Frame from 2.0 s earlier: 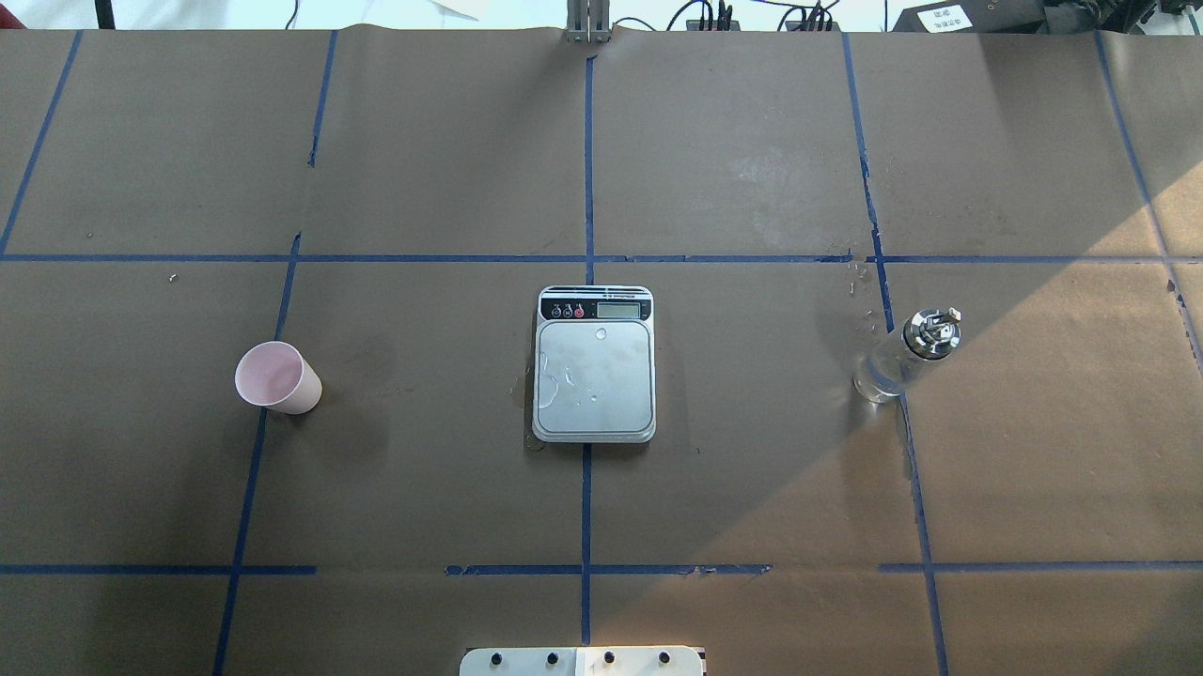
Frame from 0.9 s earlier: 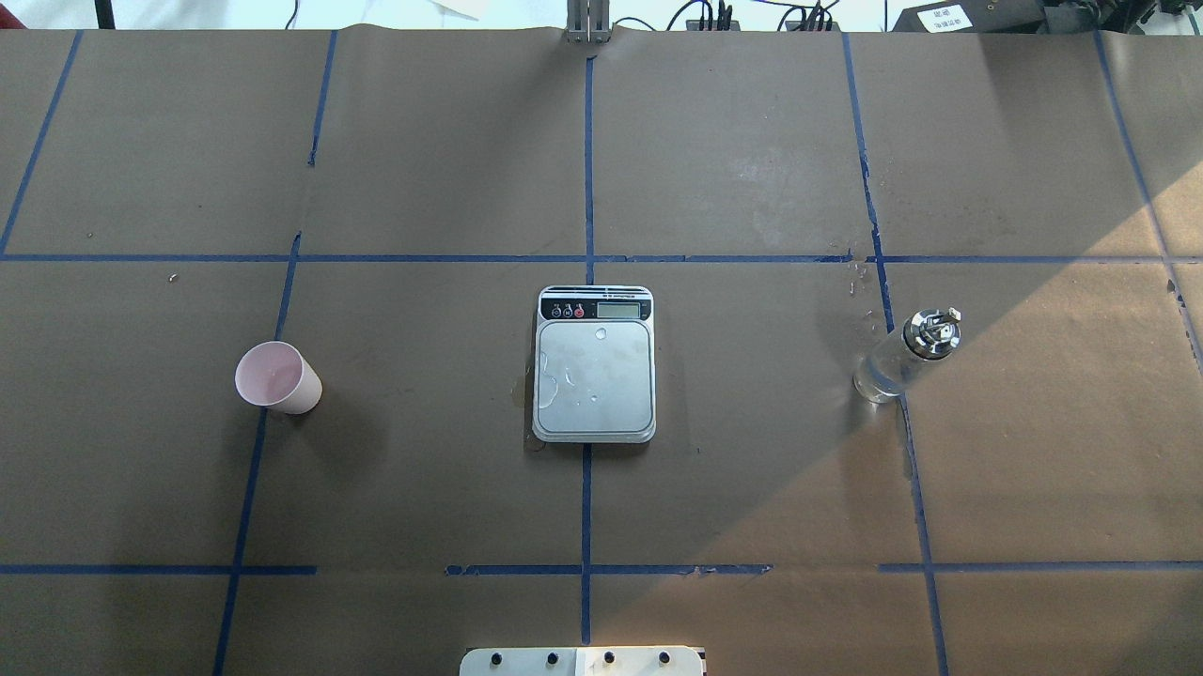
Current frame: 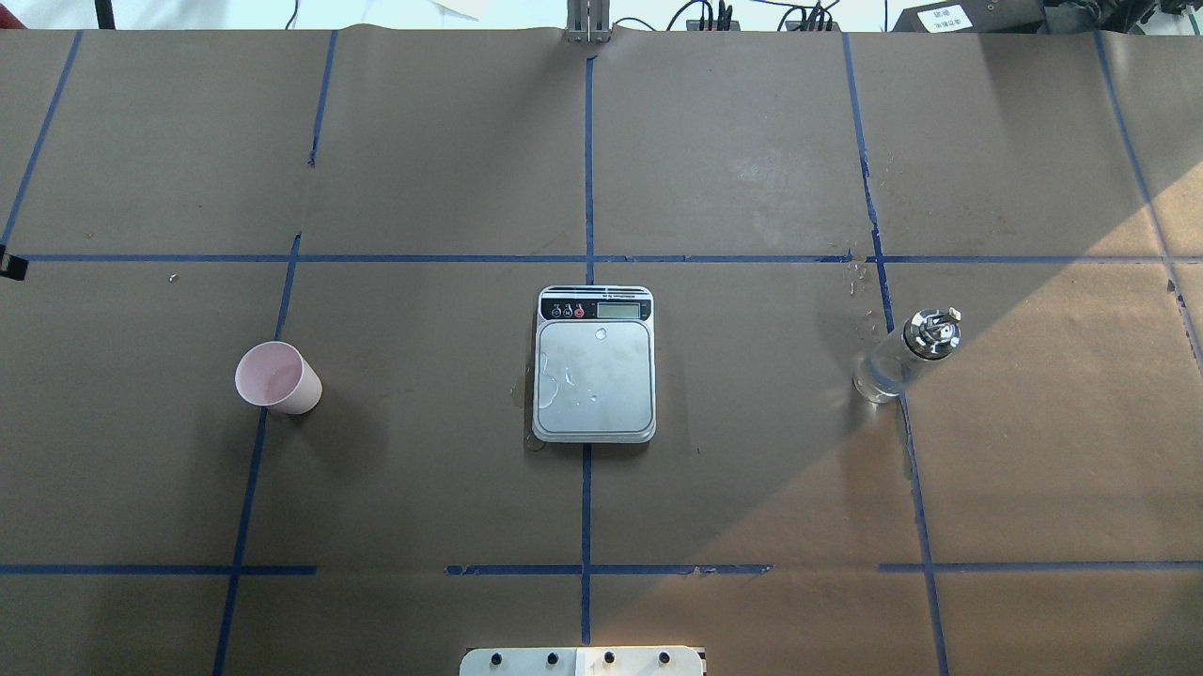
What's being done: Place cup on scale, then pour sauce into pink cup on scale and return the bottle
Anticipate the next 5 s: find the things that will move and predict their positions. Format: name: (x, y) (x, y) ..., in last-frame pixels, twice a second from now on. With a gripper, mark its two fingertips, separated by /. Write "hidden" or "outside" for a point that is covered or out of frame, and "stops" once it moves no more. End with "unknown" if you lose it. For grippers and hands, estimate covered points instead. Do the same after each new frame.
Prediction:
pink cup: (278, 377) (278, 377) (278, 377) (278, 377) (283, 376) (316, 352) (371, 302) (527, 329) (588, 350) stops
robot's left gripper: outside/(22, 273) (109, 325)/(179, 321) (202, 360)/(271, 349) (217, 388)/(285, 379) (234, 394)/(278, 389) (280, 362)/(283, 361) (377, 305)/(380, 305) (515, 341)/(517, 341) (560, 360)/(562, 359) (561, 367)/(575, 362) (531, 371)/(602, 348)

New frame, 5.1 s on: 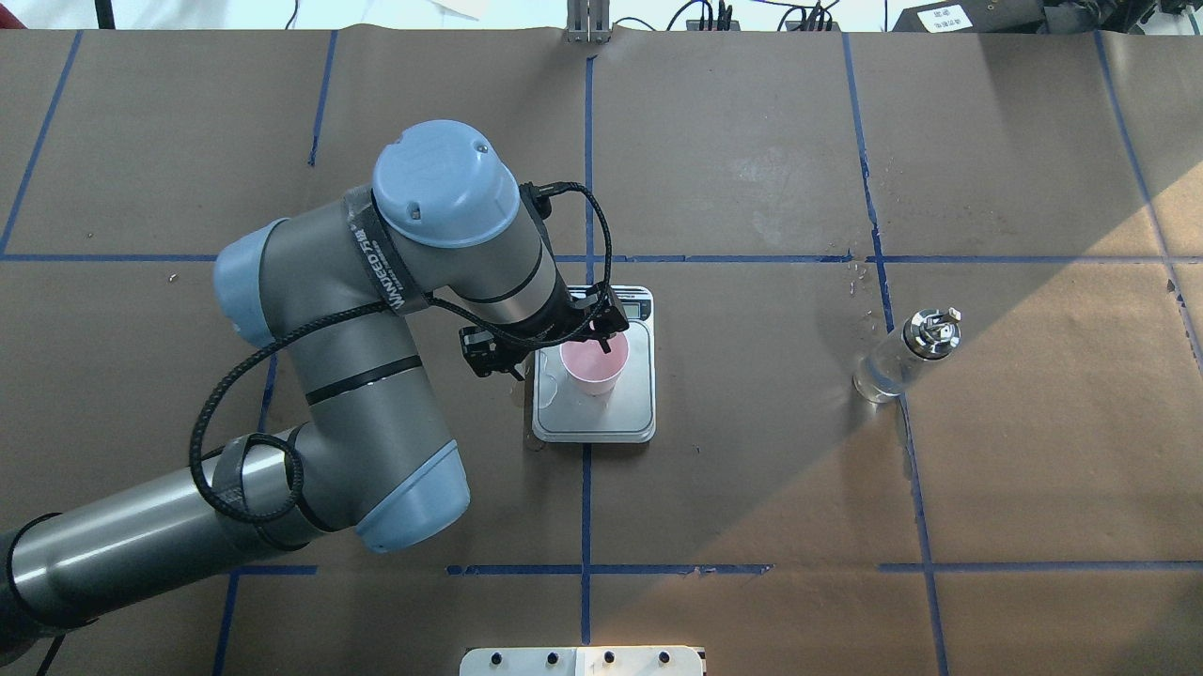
robot's left gripper: (527, 370)/(602, 346) (464, 303)/(548, 276) (331, 226)/(417, 207) (182, 161)/(270, 161) (2, 144)/(88, 171) outside/(1, 195) outside stops
robot's right gripper: outside outside (1132, 292)/outside (1002, 348)/(1087, 364) (933, 378)/(1016, 389) (899, 377)/(975, 381) (876, 371)/(951, 372) (863, 364)/(936, 364) (863, 363)/(936, 362) (857, 361)/(931, 358) (859, 355)/(933, 351)

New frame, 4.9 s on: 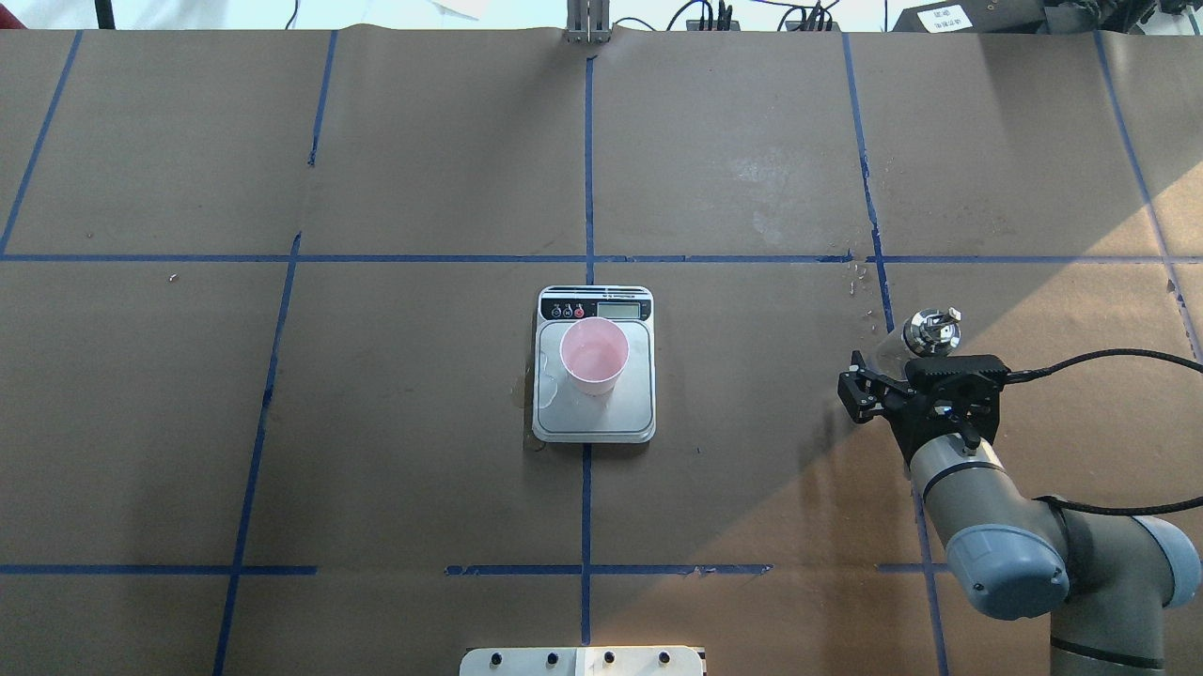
clear glass bottle with metal spout: (906, 357) (904, 354) (888, 335) (867, 317) (845, 302) (789, 282) (767, 271) (757, 261) (747, 252) (746, 234) (748, 236)
robot's right gripper: (858, 356)/(932, 352) (863, 346)/(937, 343) (853, 328)/(905, 325) (831, 313)/(884, 298) (812, 290)/(864, 264) (762, 280)/(802, 245) (759, 282)/(775, 244) (755, 275)/(753, 239) (751, 255)/(732, 220) (756, 234)/(727, 200) (751, 241)/(730, 205)

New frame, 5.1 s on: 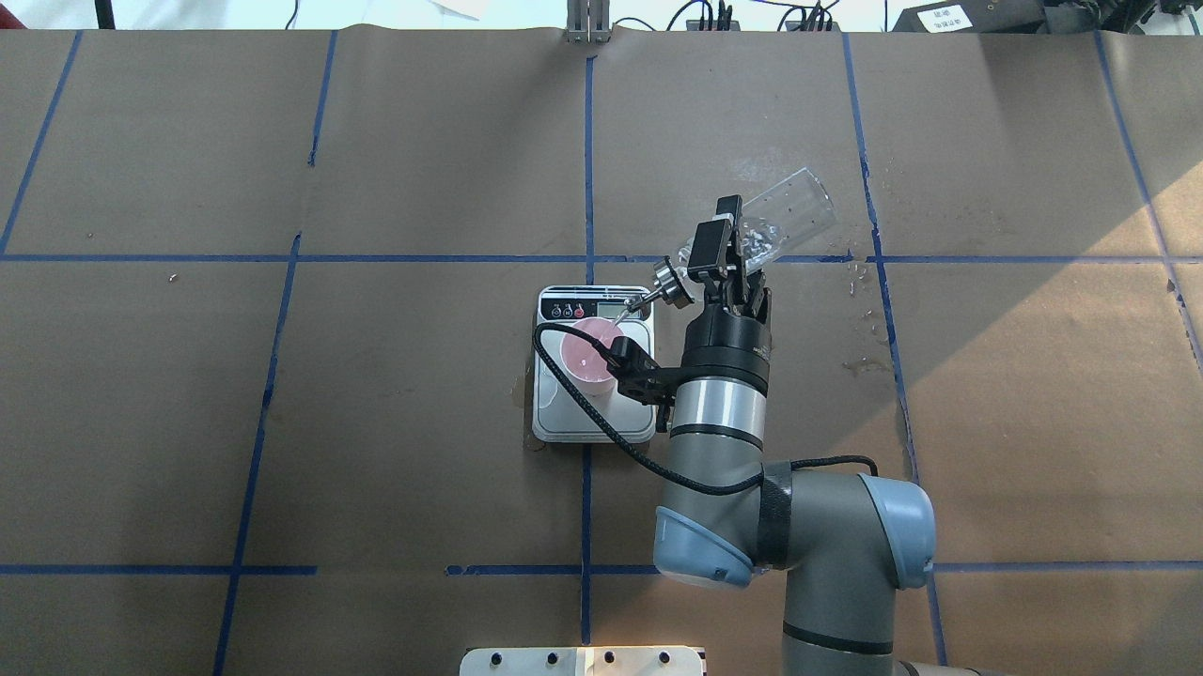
clear glass bottle with metal spout: (748, 237) (736, 267) (738, 281) (746, 287) (794, 278) (872, 286) (907, 312) (920, 321) (923, 324) stops
robot's right gripper: (750, 243)/(731, 208) (737, 268)/(736, 232) (718, 290)/(738, 254) (714, 296)/(754, 263) (763, 275)/(818, 253) (833, 283)/(887, 279) (874, 304)/(925, 303) (887, 310)/(938, 309) (890, 310)/(941, 308) (890, 311)/(945, 309) (879, 317)/(953, 315)

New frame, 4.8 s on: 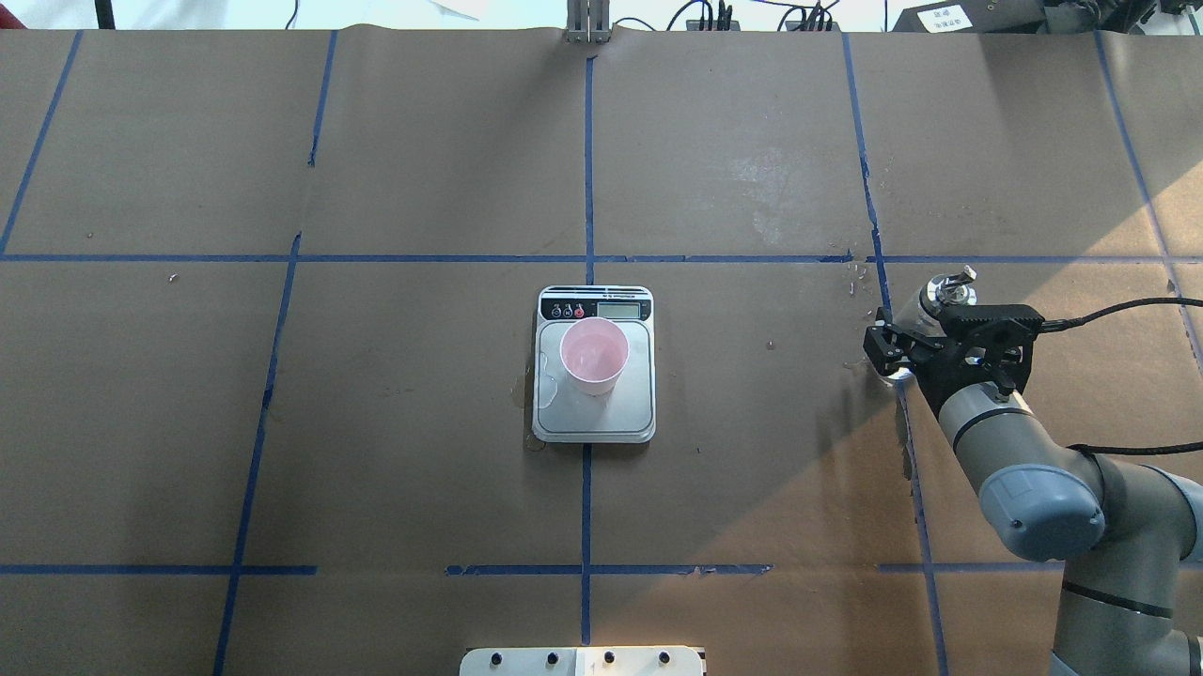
robot's right gripper: (883, 313)/(951, 311) (895, 344)/(969, 339) (926, 402)/(1000, 395) (994, 405)/(1080, 400) (1197, 339)/outside outside outside outside outside outside outside

